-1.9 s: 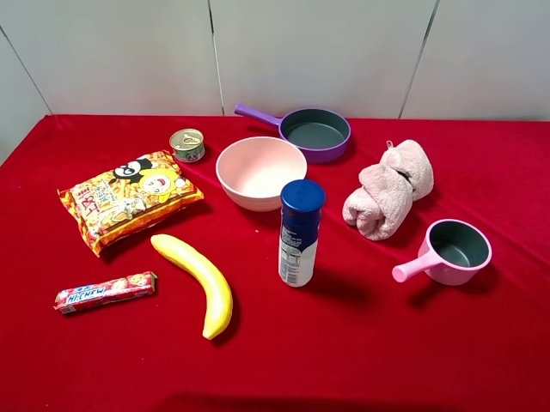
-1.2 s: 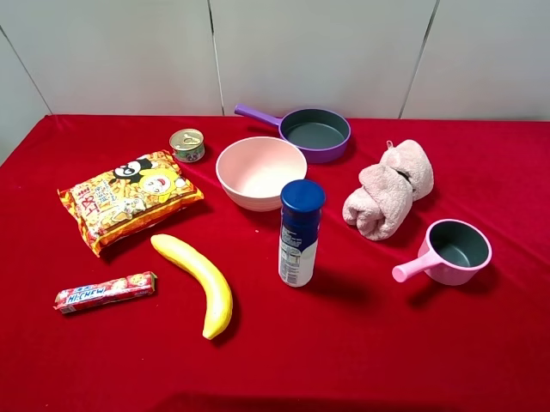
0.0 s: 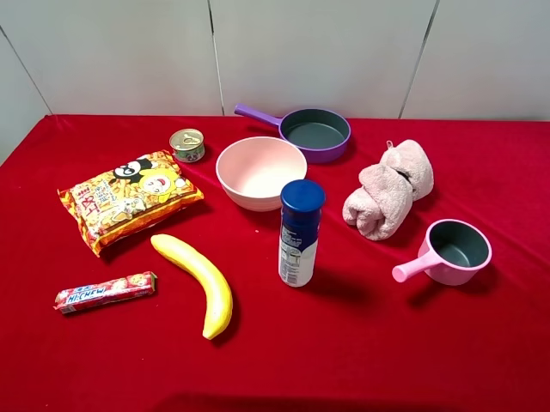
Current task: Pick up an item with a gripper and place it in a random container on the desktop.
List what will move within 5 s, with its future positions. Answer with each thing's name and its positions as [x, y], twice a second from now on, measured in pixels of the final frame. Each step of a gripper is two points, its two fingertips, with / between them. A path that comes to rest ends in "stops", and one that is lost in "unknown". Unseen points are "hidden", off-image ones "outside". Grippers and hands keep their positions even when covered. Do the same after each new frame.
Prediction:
black robot gripper: outside outside outside outside outside outside outside [492, 203]/[497, 191] [444, 207]/[450, 195] [378, 209]/[386, 196] [331, 217]/[345, 204]

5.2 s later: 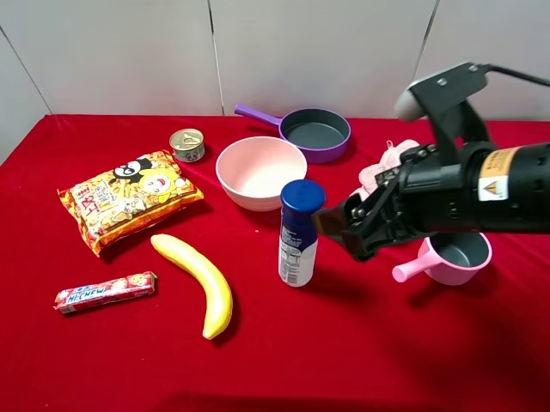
black robot gripper: [315, 222]/[332, 209] [288, 228]/[304, 209] [272, 230]/[289, 211] [264, 232]/[285, 212] [261, 236]/[284, 214] [260, 240]/[284, 216] [260, 240]/[284, 216] [269, 235]/[286, 217] [276, 231]/[287, 218] [275, 229]/[287, 216] [274, 223]/[286, 211]

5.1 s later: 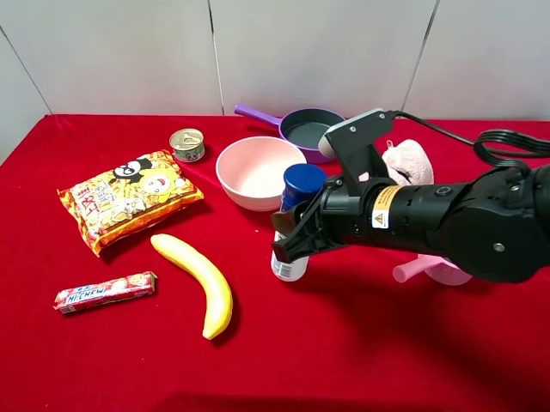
blue and white bottle: [297, 221] [322, 211] [347, 200] [371, 189] [417, 183] [453, 172] [480, 157] [507, 139] [498, 154] [491, 167] [482, 178]
black robot gripper: [274, 221]/[285, 209] [296, 213]/[308, 200] [318, 205]/[330, 191] [340, 196]/[352, 181] [385, 188]/[396, 174] [419, 176]/[430, 162] [447, 158]/[459, 146] [478, 139]/[489, 127] [468, 152]/[479, 140] [461, 164]/[472, 151] [452, 175]/[464, 162]

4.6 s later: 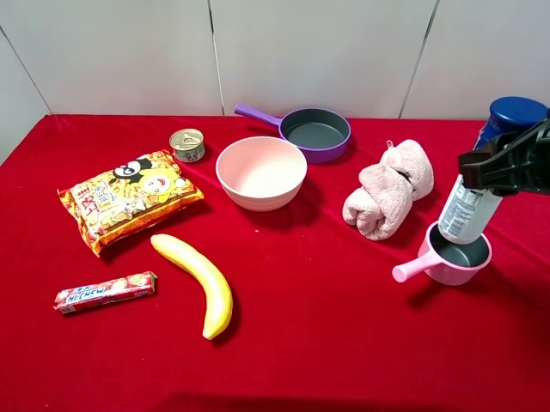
blue and white bottle: [491, 168] [481, 180] [471, 191] [470, 195] [474, 195] [473, 196] [469, 197] [475, 211] [480, 220] stops
black robot gripper: [460, 165]/[472, 152] [451, 176]/[463, 163] [443, 188]/[454, 174] [441, 193]/[452, 179] [444, 194]/[454, 179] [443, 195]/[453, 180] [438, 196]/[449, 181] [436, 195]/[444, 180] [435, 192]/[440, 178] [432, 182]/[441, 168] [448, 159]/[458, 147]

